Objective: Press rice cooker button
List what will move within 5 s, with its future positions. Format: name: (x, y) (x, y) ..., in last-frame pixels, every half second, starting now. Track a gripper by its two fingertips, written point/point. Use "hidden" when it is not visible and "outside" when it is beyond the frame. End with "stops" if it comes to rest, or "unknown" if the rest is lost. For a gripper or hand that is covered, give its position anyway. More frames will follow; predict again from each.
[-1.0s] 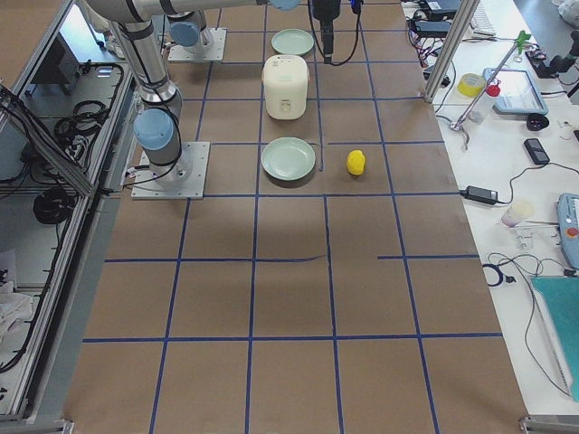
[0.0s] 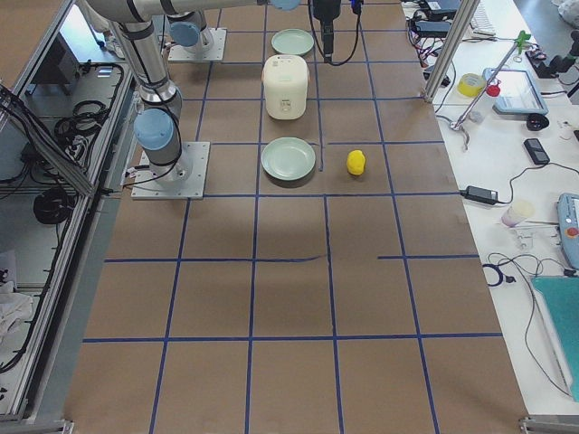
cream rice cooker lid: (286, 71) (286, 71) (286, 71) (286, 71) (286, 71) (286, 71) (286, 71) (286, 67) (286, 57) (287, 42) (287, 38)
black robot gripper: (327, 63)/(327, 61) (326, 64)/(326, 62) (319, 66)/(319, 64) (304, 69)/(304, 67) (292, 73)/(292, 71) (289, 76)/(289, 74) (286, 79)/(286, 77) (295, 75)/(295, 74) (308, 71)/(308, 70) (326, 72)/(326, 70) (335, 73)/(335, 71)

